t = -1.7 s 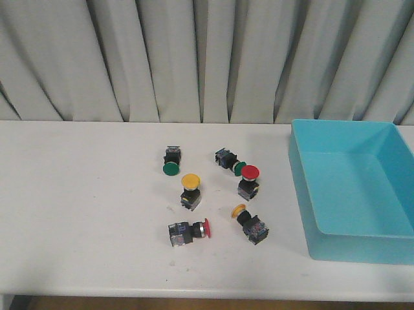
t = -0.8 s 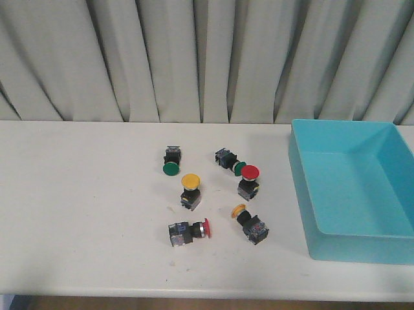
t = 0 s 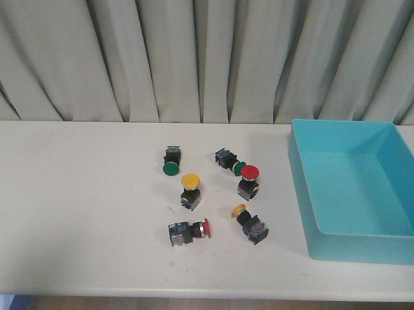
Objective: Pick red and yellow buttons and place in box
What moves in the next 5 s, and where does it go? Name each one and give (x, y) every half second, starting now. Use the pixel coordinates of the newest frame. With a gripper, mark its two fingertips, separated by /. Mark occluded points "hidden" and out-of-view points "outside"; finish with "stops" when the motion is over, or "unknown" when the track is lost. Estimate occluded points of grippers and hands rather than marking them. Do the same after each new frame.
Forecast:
red push button: (249, 183) (249, 183) (249, 183) (249, 183) (249, 183) (249, 183) (249, 183) (249, 183) (250, 184) (237, 151) (270, 145)
robot's left gripper: outside outside outside/(2, 51) (156, 57)/(191, 65) (248, 126)/(275, 139) (248, 153)/(273, 166) (244, 168)/(267, 181) (245, 169)/(264, 180) (250, 172)/(263, 179) (239, 134)/(255, 142) (263, 120)/(283, 124)
robot's right gripper: outside outside outside (395, 95)/outside (378, 117)/outside (377, 117)/outside (375, 117)/outside (375, 117)/outside (375, 119)/outside (307, 164)/(342, 144) (274, 175)/(307, 151)

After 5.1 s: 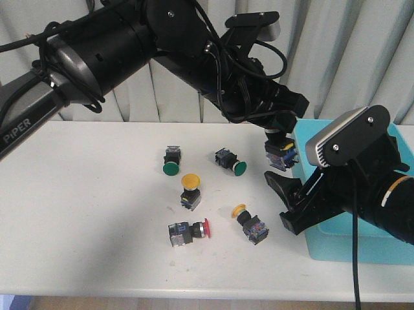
red push button: (279, 146) (291, 156) (298, 161) (302, 162) (310, 168) (320, 177) (330, 185) (325, 188) (320, 191) stops
robot's left gripper: (272, 123)/(292, 127) (288, 137)/(308, 140) (291, 137)/(311, 141) (294, 132)/(313, 141) (231, 83)/(250, 100) (136, 67)/(136, 67) (140, 120)/(140, 120) (144, 114)/(144, 114) (177, 84)/(190, 92) (182, 136)/(210, 148) (184, 171)/(209, 182)
robot's right gripper: (274, 175)/(307, 151) (276, 171)/(306, 148) (284, 164)/(298, 154) (284, 166)/(298, 155) (317, 155)/(333, 148) (348, 165)/(363, 164) (321, 186)/(334, 186) (313, 182)/(332, 181) (338, 117)/(361, 115) (348, 103)/(373, 101) (345, 108)/(370, 106)

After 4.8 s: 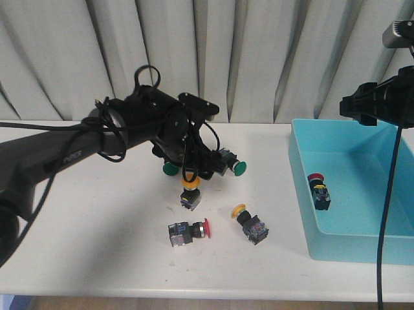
yellow push button: (191, 192) (191, 192) (192, 184) (205, 147) (217, 124) (225, 123) (234, 126) (242, 127) (243, 127) (240, 125) (236, 122)
robot's left gripper: (184, 161)/(210, 173) (182, 178)/(207, 189) (187, 184)/(201, 190) (201, 136)/(216, 141) (206, 109)/(223, 114) (216, 112)/(233, 116) (226, 112)/(243, 115) (238, 115)/(256, 117) (237, 113)/(255, 116) (227, 108)/(251, 113) (199, 82)/(226, 91)
robot's right gripper: (345, 108)/(370, 107) (344, 106)/(369, 105) (343, 106)/(368, 104) (284, 136)/(304, 125) (233, 162)/(251, 145) (227, 159)/(245, 140) (228, 154)/(246, 137) (231, 142)/(247, 129) stops

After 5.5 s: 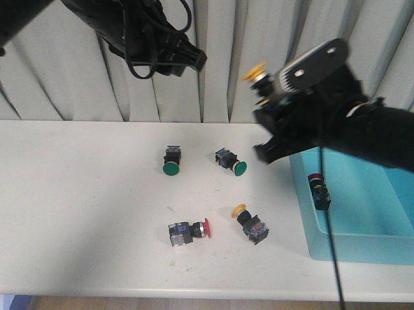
yellow push button: (267, 92) (389, 86) (371, 152) (357, 181) (356, 198) stops
robot's left gripper: (157, 61)/(180, 70) (123, 37)/(123, 37) (128, 117)/(128, 117) (131, 121)/(131, 121) (130, 122)/(130, 122) (139, 112)/(139, 112) (142, 108)/(142, 108) (139, 110)/(139, 110) (134, 109)/(134, 109) (13, 134)/(13, 134) outside
robot's right gripper: (256, 118)/(272, 106) (370, 110)/(390, 107) (359, 178)/(375, 179) (346, 199)/(360, 199) (346, 190)/(369, 191) (392, 52)/outside outside outside outside outside outside

